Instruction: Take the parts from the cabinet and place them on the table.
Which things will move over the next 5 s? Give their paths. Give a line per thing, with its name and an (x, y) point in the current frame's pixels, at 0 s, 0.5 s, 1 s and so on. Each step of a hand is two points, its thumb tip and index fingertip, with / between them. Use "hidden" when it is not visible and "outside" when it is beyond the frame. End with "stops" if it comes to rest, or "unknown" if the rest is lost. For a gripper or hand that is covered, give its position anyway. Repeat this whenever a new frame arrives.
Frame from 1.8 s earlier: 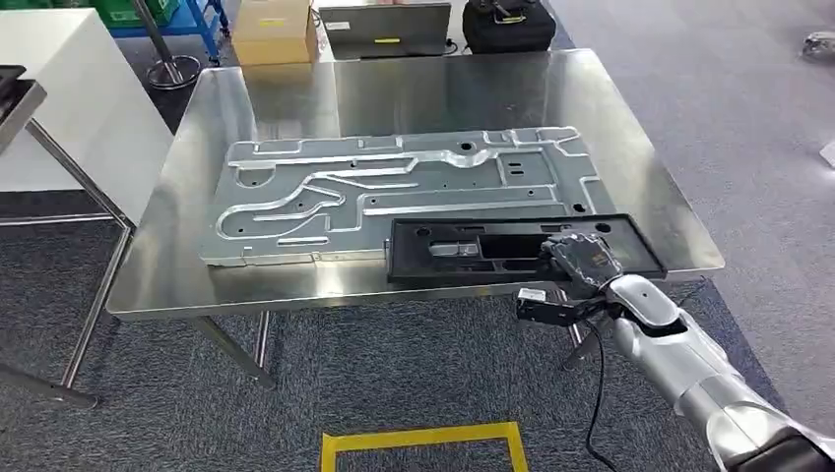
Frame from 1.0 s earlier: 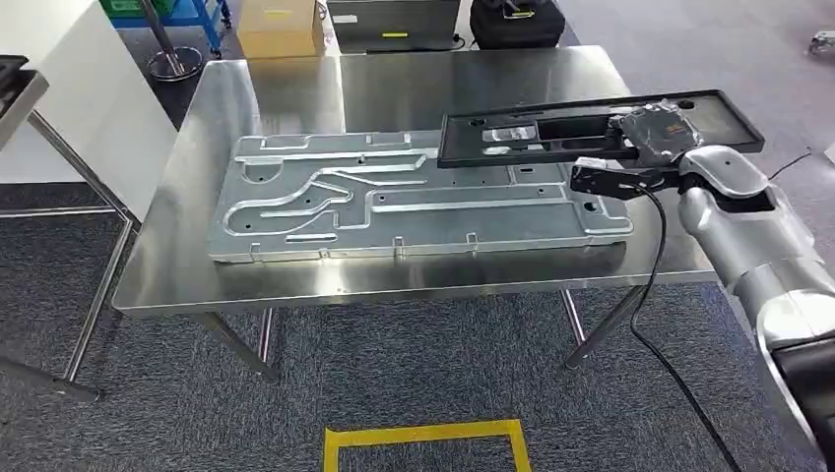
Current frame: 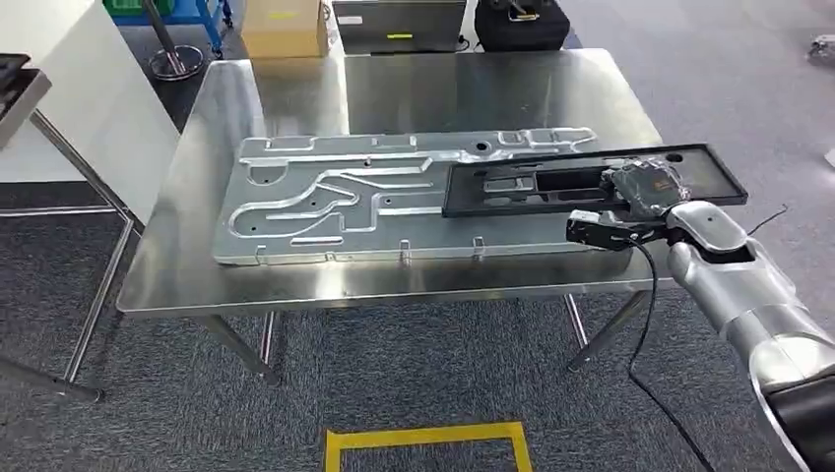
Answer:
black plastic panel: (591, 181) (584, 184) (581, 153) (580, 128) (563, 149) (540, 189) (540, 202) (540, 202) (542, 202) (547, 196) (542, 176)
right robot hand: (607, 194)/(601, 173) (600, 198)/(595, 177) (598, 166)/(592, 144) (598, 141)/(591, 118) (597, 150)/(587, 117) (605, 171)/(586, 121) (616, 188)/(591, 135) (604, 227)/(588, 178) (601, 229)/(588, 184) (628, 177)/(611, 123) (621, 124)/(602, 57)

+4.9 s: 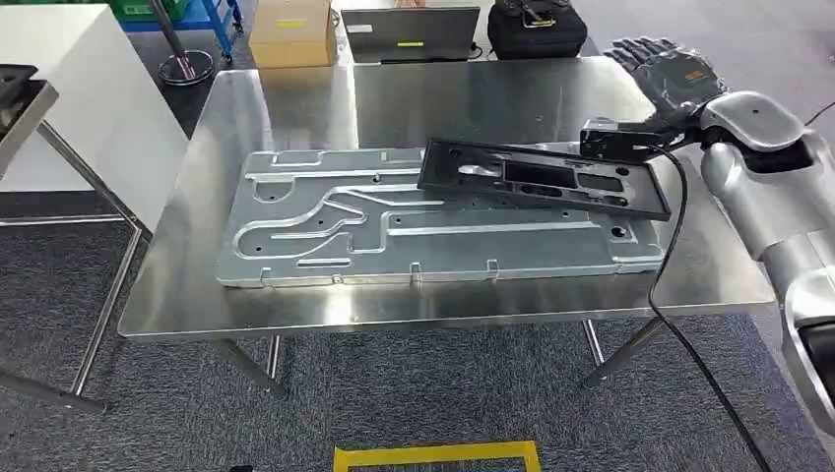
black plastic panel: (541, 180) (544, 159) (546, 138) (546, 111) (538, 92) (552, 81) (600, 83) (665, 95) (696, 103) (773, 128) (823, 152)
right robot hand: (624, 121)/(604, 52) (608, 134)/(592, 76) (593, 146)/(579, 100) (580, 166)/(565, 135) (564, 216)/(544, 187) (542, 275)/(521, 245) (510, 349)/(494, 314) (497, 443)/(501, 405) (488, 465)/(494, 442) outside (465, 469)/(476, 451)

